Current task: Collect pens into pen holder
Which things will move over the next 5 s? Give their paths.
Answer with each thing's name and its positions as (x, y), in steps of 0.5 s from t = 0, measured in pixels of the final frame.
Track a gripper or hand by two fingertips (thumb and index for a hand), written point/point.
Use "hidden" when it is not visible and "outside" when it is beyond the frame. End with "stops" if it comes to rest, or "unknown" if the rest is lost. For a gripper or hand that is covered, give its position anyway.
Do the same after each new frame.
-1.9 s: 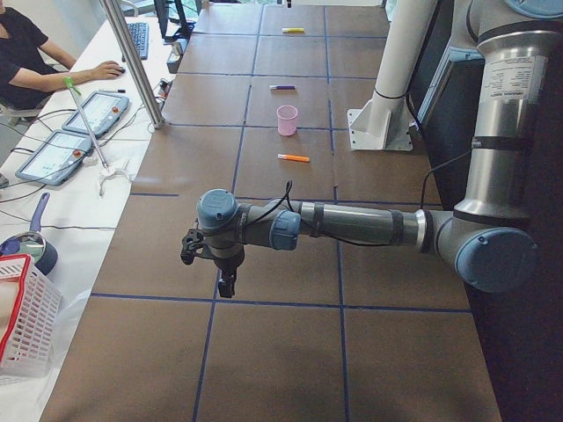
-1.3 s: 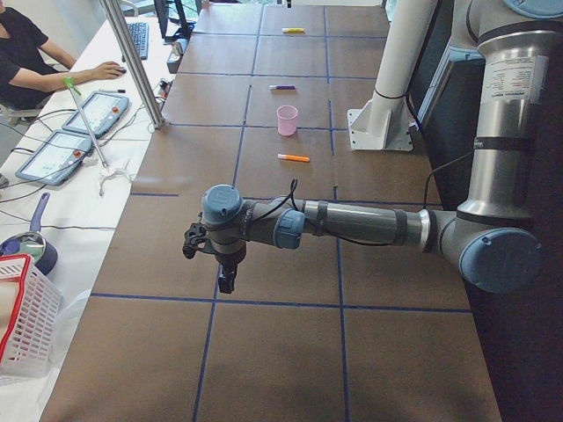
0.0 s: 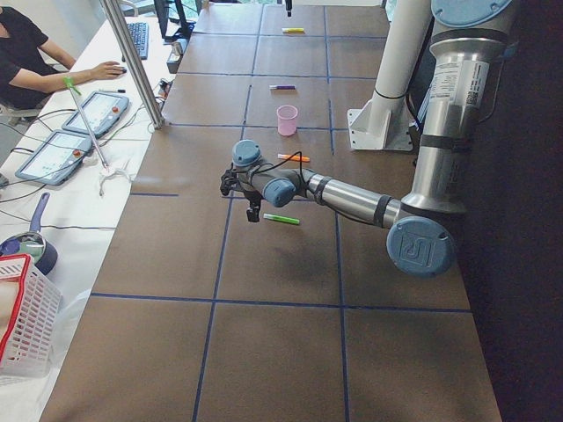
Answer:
green highlighter pen: (281, 219) (281, 219) (281, 219) (280, 215) (275, 201) (269, 187) (268, 159) (269, 122) (271, 97) (276, 105) (280, 111)
human hand on the left: (114, 67)/(125, 69) (114, 67)/(125, 69) (114, 67)/(125, 69) (114, 66)/(124, 68) (112, 64)/(121, 64) (110, 62)/(117, 60) (97, 65)/(103, 64) (76, 73)/(82, 73) (61, 78)/(67, 80) stops
robot's left gripper: (257, 221)/(263, 200) (272, 221)/(278, 201) (280, 225)/(285, 207) (283, 223)/(286, 211) (281, 220)/(282, 216) (274, 205)/(275, 201) (259, 149)/(260, 145) (261, 108)/(262, 104) (271, 99)/(272, 96) (275, 103)/(276, 100) (276, 108)/(277, 100)

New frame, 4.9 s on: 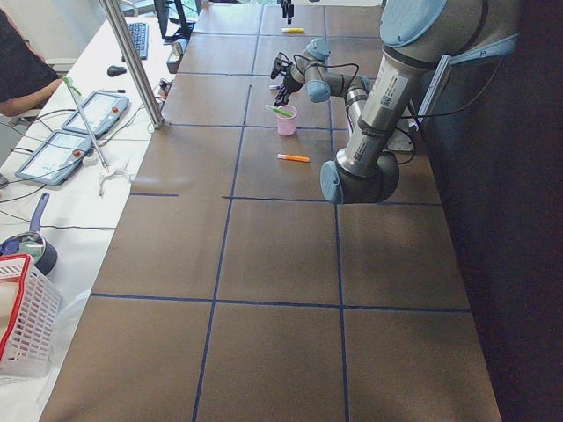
robot's left gripper: (276, 106)/(277, 102) (274, 109)/(277, 97) (256, 129)/(261, 119) (251, 157)/(257, 147) (253, 164)/(258, 154) stops
robot's right gripper: (289, 26)/(284, 21) (288, 27)/(283, 21) (280, 31)/(277, 25) (281, 28)/(280, 22) (288, 30)/(288, 23) (291, 31)/(291, 25) (291, 33)/(291, 28) (291, 34)/(291, 29) (291, 34)/(291, 31) stops

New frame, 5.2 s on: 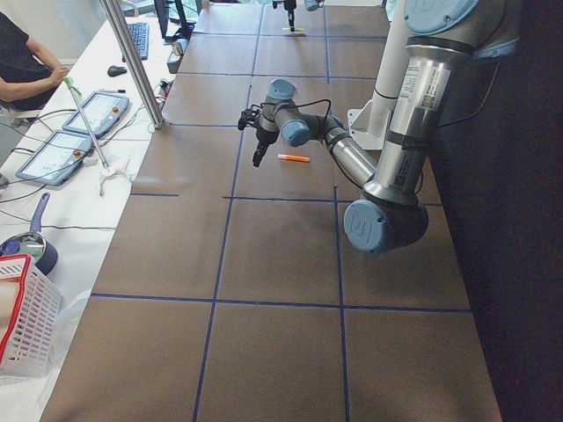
yellow highlighter pen: (293, 30) (284, 41) (275, 52) (267, 63) hidden hidden hidden hidden hidden hidden hidden
human hand on the left: (62, 70)/(69, 69) (48, 63)/(55, 65) (34, 55)/(40, 60) (20, 48)/(26, 55) outside outside outside outside outside outside outside
human hand on the right: (62, 73)/(67, 76) (46, 71)/(47, 75) (31, 69)/(28, 74) (15, 68)/(9, 74) (13, 68)/(7, 73) stops
robot's left gripper: (256, 167)/(262, 156) (256, 166)/(262, 155) (256, 166)/(262, 155) (256, 166)/(262, 155) (257, 166)/(262, 154) (257, 166)/(262, 154) (256, 165)/(262, 153) (259, 163)/(265, 151) (276, 156)/(278, 143) (290, 161)/(292, 150) (295, 163)/(297, 153)
robot's right gripper: (291, 34)/(291, 32) (278, 29)/(278, 28) (265, 49)/(265, 48) (268, 76)/(268, 76) (278, 86)/(278, 86) (281, 95)/(280, 94) (279, 101)/(278, 99) (281, 96)/(280, 92) (277, 91)/(276, 87) (270, 81)/(271, 78) (269, 77)/(271, 74)

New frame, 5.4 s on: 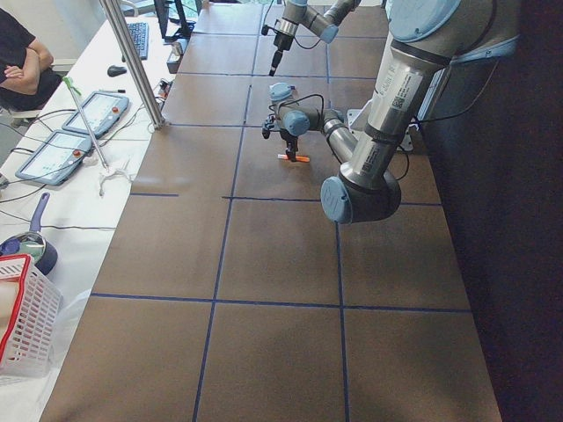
orange highlighter pen: (294, 158) (294, 158) (294, 158) (294, 158) (294, 158) (292, 153) (281, 126) (271, 98) (275, 101) (279, 106) (282, 114)
robot's left gripper: (295, 162)/(296, 153) (293, 164)/(295, 155) (294, 163)/(296, 157) (295, 163)/(296, 157) (296, 162)/(297, 157) (295, 159)/(295, 156) (278, 126)/(278, 123) (275, 98)/(276, 95) (278, 105)/(278, 102) (278, 114)/(279, 111) (281, 115)/(284, 101)
robot's right gripper: (270, 77)/(271, 74) (270, 76)/(271, 74) (270, 76)/(271, 74) (270, 76)/(271, 74) (270, 76)/(271, 74) (269, 75)/(271, 73) (267, 65)/(269, 63) stops

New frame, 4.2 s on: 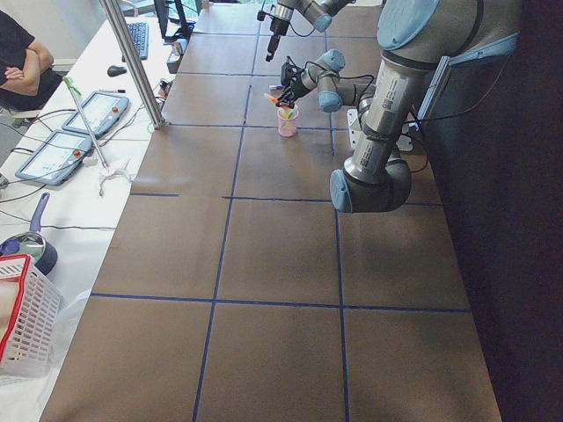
orange highlighter pen: (277, 102) (280, 109) (284, 117) (285, 120) stops
robot's left gripper: (277, 110)/(278, 106) (280, 116)/(281, 108) (282, 111)/(285, 96) (276, 121)/(279, 106) (272, 127)/(276, 111) (272, 127)/(275, 112) (272, 128)/(275, 112) (272, 128)/(275, 112) (272, 128)/(275, 112) (272, 133)/(275, 118) (268, 141)/(272, 128)
robot's right gripper: (266, 62)/(269, 60) (266, 63)/(269, 61) (263, 66)/(266, 63) (261, 76)/(264, 70) (272, 85)/(275, 77) (279, 91)/(281, 84) (281, 92)/(282, 87) (280, 90)/(281, 89) (278, 87)/(278, 85) (272, 91)/(272, 90) (269, 91)/(269, 90)

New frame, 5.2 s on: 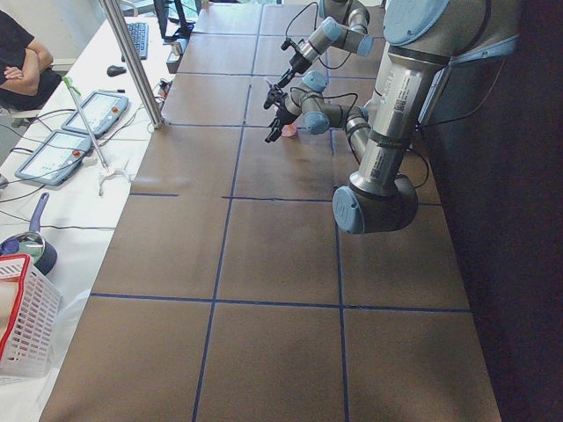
purple highlighter pen: (275, 89) hidden hidden hidden hidden hidden hidden hidden (288, 121) stops
robot's left gripper: (267, 142)/(271, 129) (267, 142)/(271, 129) (267, 143)/(271, 129) (264, 151)/(269, 139) (259, 185)/(267, 174) (251, 217)/(262, 202) (255, 255)/(267, 231) (278, 302)/(283, 272) (280, 327)/(287, 295) (286, 311)/(291, 279) (285, 297)/(290, 266)
robot's right gripper: (272, 92)/(273, 91) (281, 98)/(281, 96) (280, 101)/(280, 97) (285, 92)/(285, 85) (275, 74)/(275, 66) (270, 47)/(268, 39) (272, 27)/(269, 20) (282, 12)/(279, 5) (291, 9)/(290, 3) (292, 9)/(291, 3) (290, 2)/outside

